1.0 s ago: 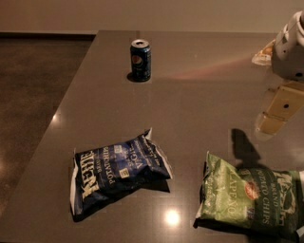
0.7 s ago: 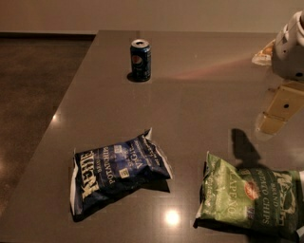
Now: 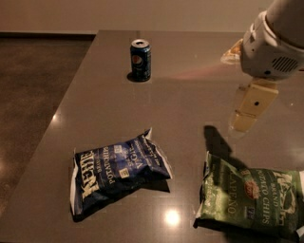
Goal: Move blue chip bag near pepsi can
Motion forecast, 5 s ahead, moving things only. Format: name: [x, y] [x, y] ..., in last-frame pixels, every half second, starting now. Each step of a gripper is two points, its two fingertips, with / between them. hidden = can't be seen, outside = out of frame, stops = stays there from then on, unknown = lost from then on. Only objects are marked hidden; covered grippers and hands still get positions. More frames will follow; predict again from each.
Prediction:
blue chip bag: [119, 171] [119, 171] [119, 171] [119, 171] [119, 171] [119, 169] [118, 164] [118, 152] [116, 127] [123, 103] [139, 92]
robot gripper: [235, 134]/[223, 60] [200, 148]/[184, 75] [177, 168]/[160, 93] [156, 183]/[141, 107] [141, 188]/[131, 118] [132, 186]/[128, 130] [130, 172]/[129, 141] [128, 154]/[129, 141] [125, 128]/[127, 117] [131, 103]/[132, 94] [147, 92]/[147, 84]

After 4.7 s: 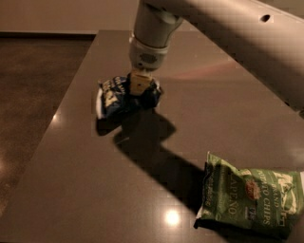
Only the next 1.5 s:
blue chip bag: [128, 95] [145, 90] [157, 85] [156, 85]
robot gripper: [136, 96]/[137, 87] [152, 90]/[153, 82] [164, 86]/[165, 77] [162, 91]/[163, 72]

